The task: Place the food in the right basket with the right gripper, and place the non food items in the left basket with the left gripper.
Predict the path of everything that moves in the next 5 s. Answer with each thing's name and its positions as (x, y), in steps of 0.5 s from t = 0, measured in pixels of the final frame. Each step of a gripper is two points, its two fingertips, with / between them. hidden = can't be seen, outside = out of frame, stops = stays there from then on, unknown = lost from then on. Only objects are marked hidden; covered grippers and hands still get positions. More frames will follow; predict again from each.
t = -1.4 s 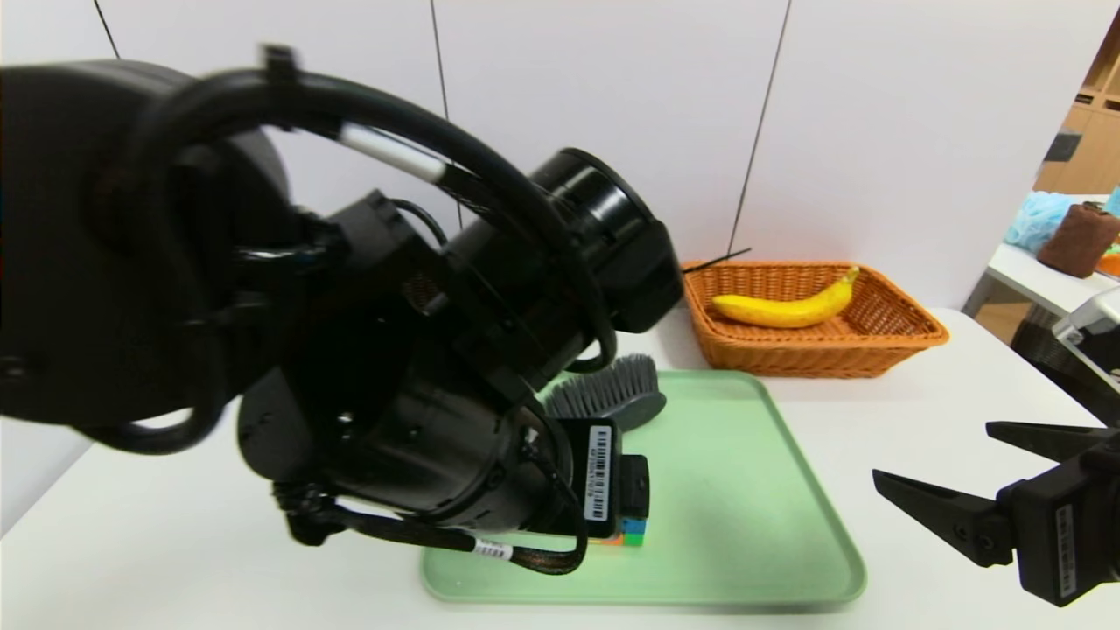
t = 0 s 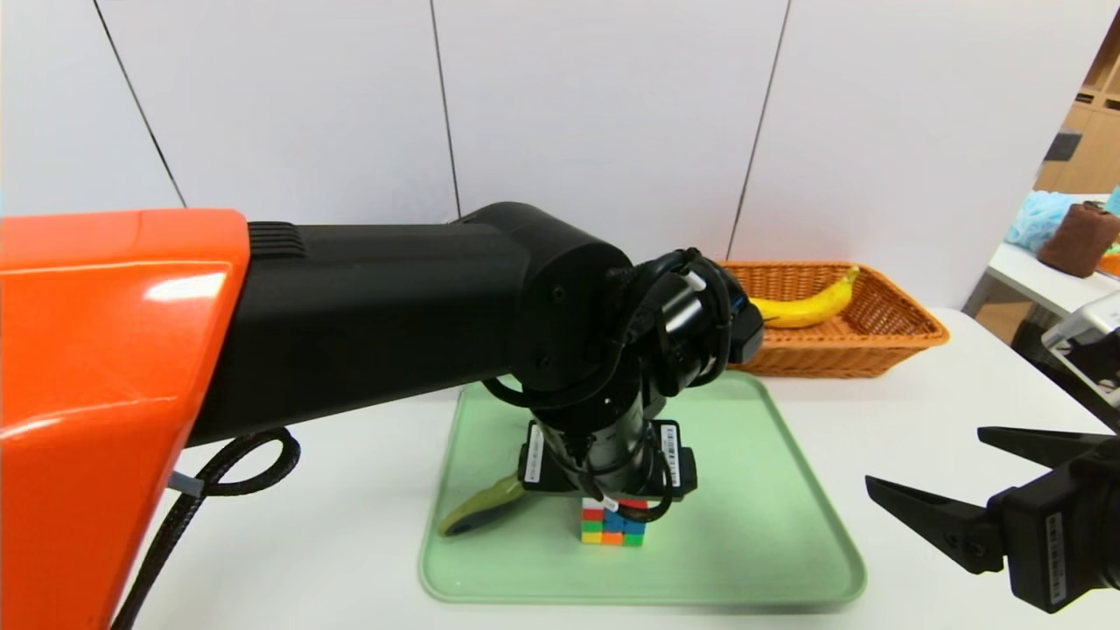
Rubik's cube: (614, 518) (614, 518) (614, 518) (611, 518) (607, 517) (602, 516) (590, 456) (538, 336) (429, 182) (382, 199) (380, 246)
robot's left gripper: (557, 481)/(665, 485) (562, 486)/(666, 491) (563, 492)/(665, 499) (566, 491)/(666, 496) (569, 485)/(644, 489) (575, 489)/(630, 493) (569, 434)/(627, 441) (524, 307)/(589, 325) (401, 136)/(458, 158) (339, 166)/(386, 180) (361, 235)/(401, 245)

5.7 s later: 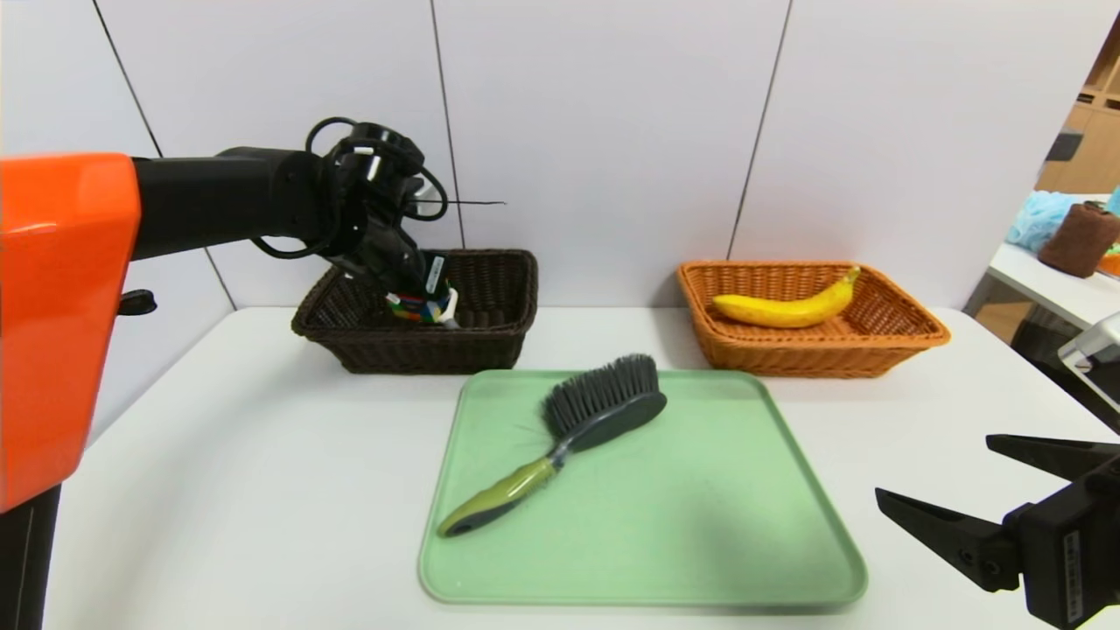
robot's left gripper: (405, 284)/(443, 291) (405, 296)/(451, 303) (399, 287)/(460, 297) (437, 245)/(519, 267) (457, 345)/(566, 402) (493, 435)/(587, 532) (531, 431)/(616, 522) (520, 405)/(599, 478) (507, 415)/(583, 487) (522, 417)/(591, 485) (533, 416)/(597, 479)

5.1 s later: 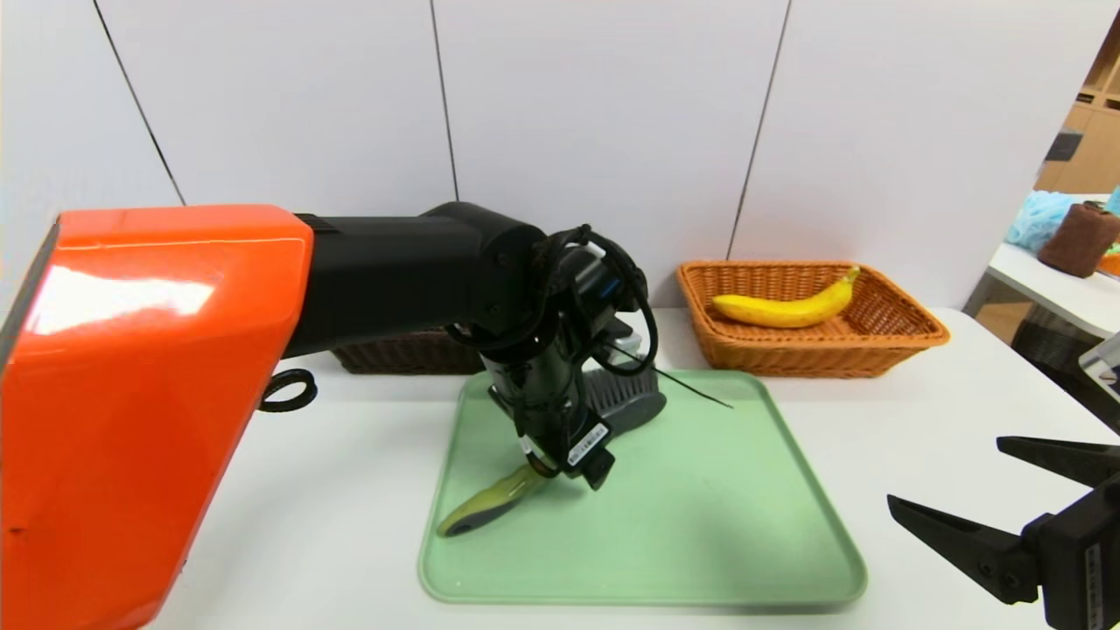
gray brush with green handle: (567, 436) (567, 436) (567, 436) (565, 435) (562, 432) (562, 428) (570, 428) (575, 429) (573, 418) (571, 408) (554, 380)
robot's left gripper: (532, 416)/(596, 478) (520, 417)/(581, 473) (517, 425)/(578, 480) (523, 440)/(564, 477) (537, 453)/(547, 462) (543, 446)/(552, 455) (562, 440)/(572, 451) (568, 435)/(578, 447) (568, 422)/(579, 434) (567, 413)/(578, 426) (563, 390)/(573, 404)

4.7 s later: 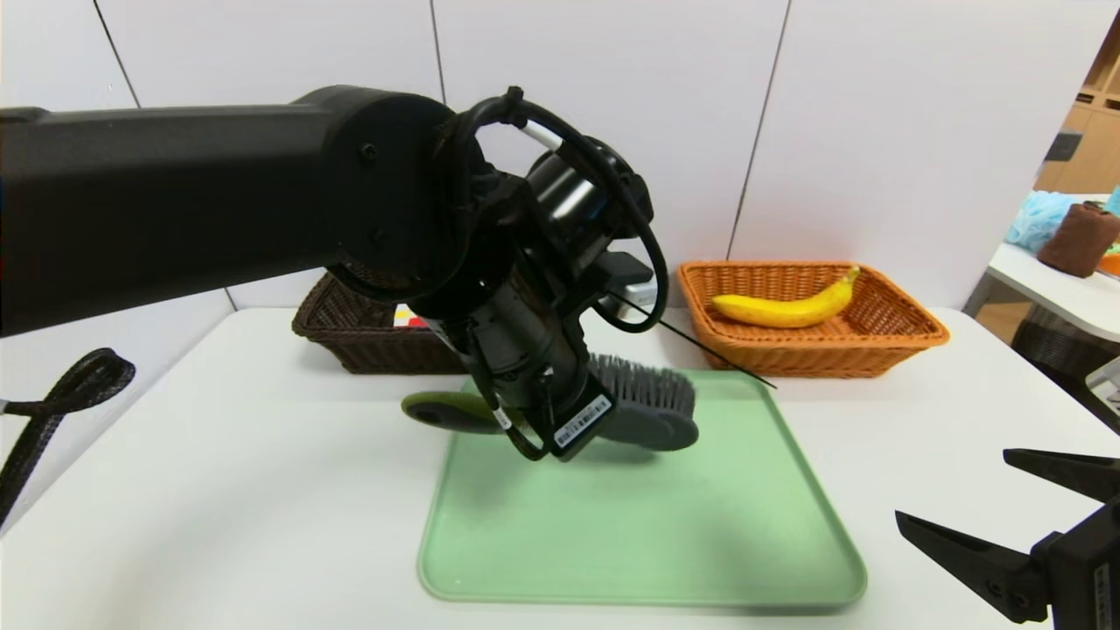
gray brush with green handle: (571, 404) (546, 368) (521, 331) (487, 295) (452, 258) (426, 233) (429, 249) (432, 265) (429, 276) (427, 306) (427, 306)
robot's left gripper: (568, 408)/(578, 421) (556, 380)/(567, 394) (522, 334)/(532, 347) (480, 287)/(489, 298) (444, 254)/(453, 263) (411, 233)/(419, 241) (417, 246)/(425, 254) (422, 267)/(429, 274) (419, 274)/(426, 280) (408, 268)/(436, 293) (394, 243)/(435, 281)
robot's right gripper: (905, 522)/(1007, 461) (904, 529)/(1004, 464) (903, 532)/(1003, 467) (903, 539)/(1003, 473) (903, 543)/(1003, 476) (903, 547)/(1002, 479) (903, 547)/(1002, 480) (900, 548)/(999, 480) (898, 547)/(997, 480) stops

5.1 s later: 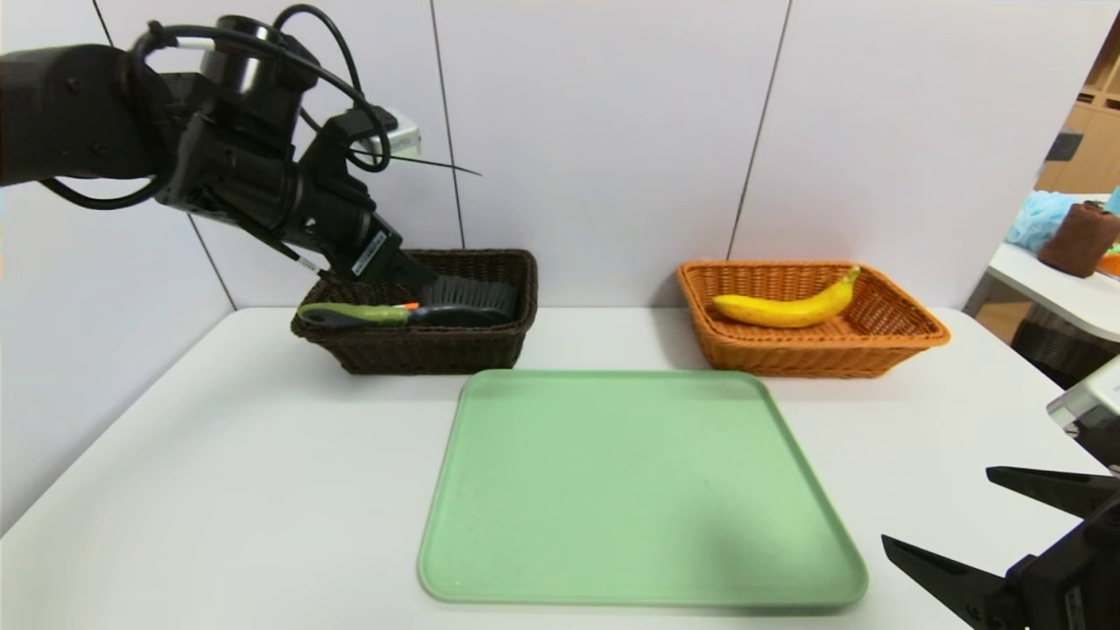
robot's left gripper: (389, 234)/(434, 276) (335, 226)/(394, 282) (243, 262)/(316, 323) (145, 348)/(227, 411) (51, 469)/(139, 538) outside outside outside outside outside outside
robot's right gripper: (891, 546)/(990, 478) (893, 543)/(992, 476) (904, 527)/(1009, 470) (923, 495)/(1037, 455) (984, 496)/(1112, 469) (1061, 503)/outside outside outside outside outside outside

